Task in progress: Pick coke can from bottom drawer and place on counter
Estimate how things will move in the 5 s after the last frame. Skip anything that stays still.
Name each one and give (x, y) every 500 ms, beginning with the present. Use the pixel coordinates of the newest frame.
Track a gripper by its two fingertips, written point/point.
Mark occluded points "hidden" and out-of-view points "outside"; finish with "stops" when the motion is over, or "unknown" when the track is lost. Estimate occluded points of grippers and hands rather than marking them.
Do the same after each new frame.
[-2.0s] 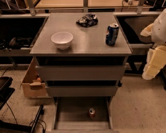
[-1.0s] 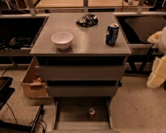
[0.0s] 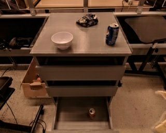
robot gripper with yellow fingers: (153, 129)/(156, 92) (153, 131)/(155, 96) (153, 132)/(154, 99) (141, 129)/(144, 100) (126, 126)/(130, 101) (118, 126)/(123, 103) (113, 125)/(117, 104) (111, 125)/(115, 104) (103, 123)/(107, 102) (97, 121)/(101, 100) (94, 119)/(98, 98)

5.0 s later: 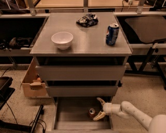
red coke can: (92, 114) (92, 114) (92, 114) (92, 114) (91, 114) (91, 114) (91, 115) (98, 114) (105, 113) (112, 112) (119, 99)
robot gripper with yellow fingers: (94, 119)/(98, 98) (93, 118)/(96, 98) (92, 120)/(96, 101) (91, 121)/(94, 105) (87, 117)/(89, 108) (87, 116)/(89, 109) (87, 116)/(89, 109) (95, 116)/(96, 108) (102, 116)/(103, 106) (110, 116)/(109, 105) (117, 102)/(115, 91)

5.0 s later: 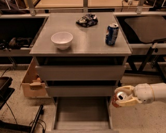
red coke can: (119, 99) (118, 97) (117, 82) (115, 60) (114, 38) (114, 29) (110, 26) (93, 18) (83, 15) (72, 11) (67, 12)
robot gripper with yellow fingers: (117, 102)/(115, 91) (115, 100)/(113, 89) (112, 83)/(111, 73) (109, 59)/(109, 50) (106, 34)/(107, 27) (106, 24)/(108, 17) (102, 22)/(103, 15) (85, 11)/(88, 6) (75, 6)/(78, 4) (65, 2)/(69, 1) (60, 4)/(64, 2)

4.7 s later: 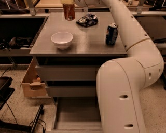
red coke can: (69, 10) (66, 14) (64, 18) (62, 19) (61, 22) (60, 24) stops
robot gripper with yellow fingers: (62, 1)/(65, 0) (59, 5)/(63, 4) (56, 10)/(61, 7) (54, 12)/(59, 9) (54, 14)/(58, 11) (53, 16)/(58, 13) (53, 16)/(58, 13) (53, 16)/(58, 13) (50, 16)/(60, 12) (52, 16)/(66, 11) (68, 19)/(80, 13)

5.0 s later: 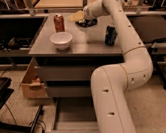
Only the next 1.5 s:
robot gripper with yellow fingers: (68, 19)/(80, 13) (78, 24)/(89, 16) (80, 26)/(91, 18) (89, 16)/(100, 9)

